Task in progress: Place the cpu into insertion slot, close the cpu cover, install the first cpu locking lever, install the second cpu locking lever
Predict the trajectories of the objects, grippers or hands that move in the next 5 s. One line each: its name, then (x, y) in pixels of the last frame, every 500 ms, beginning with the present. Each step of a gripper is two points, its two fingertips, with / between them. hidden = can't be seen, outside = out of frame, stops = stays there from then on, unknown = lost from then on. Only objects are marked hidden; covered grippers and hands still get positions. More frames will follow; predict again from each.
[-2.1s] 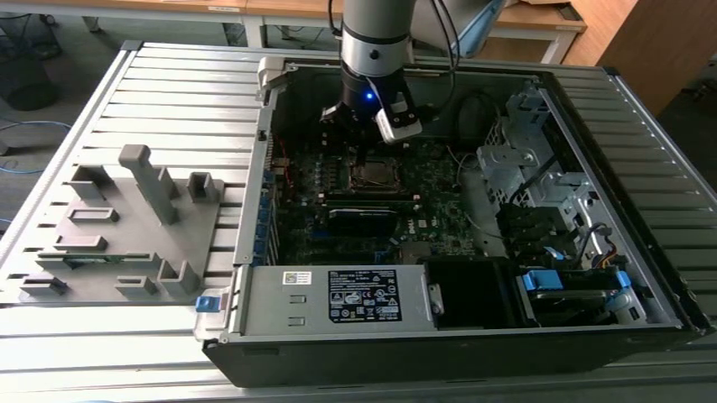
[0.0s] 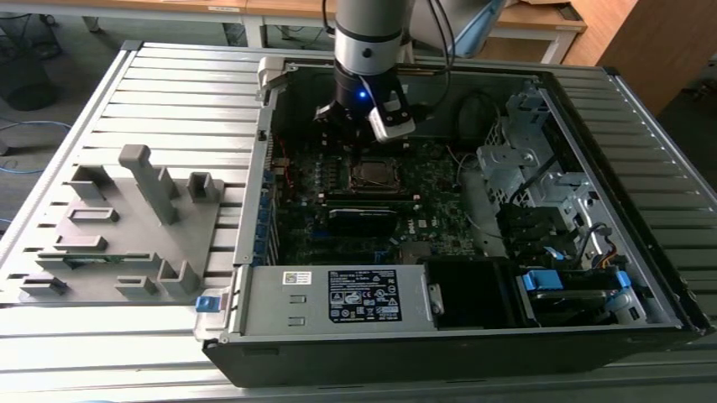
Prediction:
gripper: (359, 163)/(359, 163) (355, 163)/(354, 163) (355, 162)/(354, 162) (355, 159)/(354, 159) (355, 157)/(355, 157) (353, 157)/(353, 157) (347, 157)/(347, 157) stops

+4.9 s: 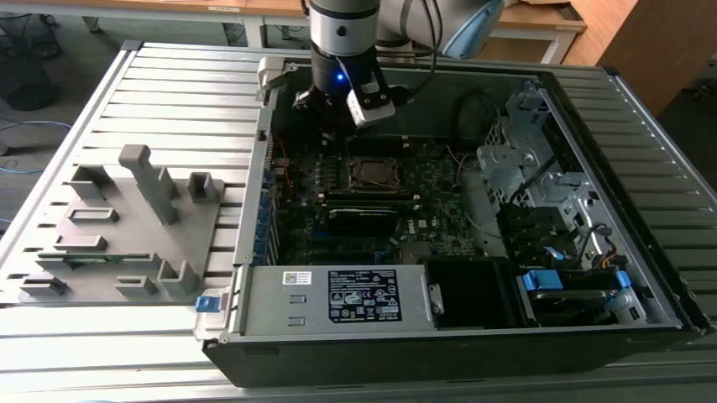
gripper: (344, 153)/(343, 153) (343, 153)/(343, 153) (341, 153)/(341, 153) (341, 150)/(341, 150) (341, 147)/(340, 147) (339, 145)/(338, 145) (337, 140)/(337, 140) (337, 137)/(337, 137) (337, 134)/(336, 134) stops

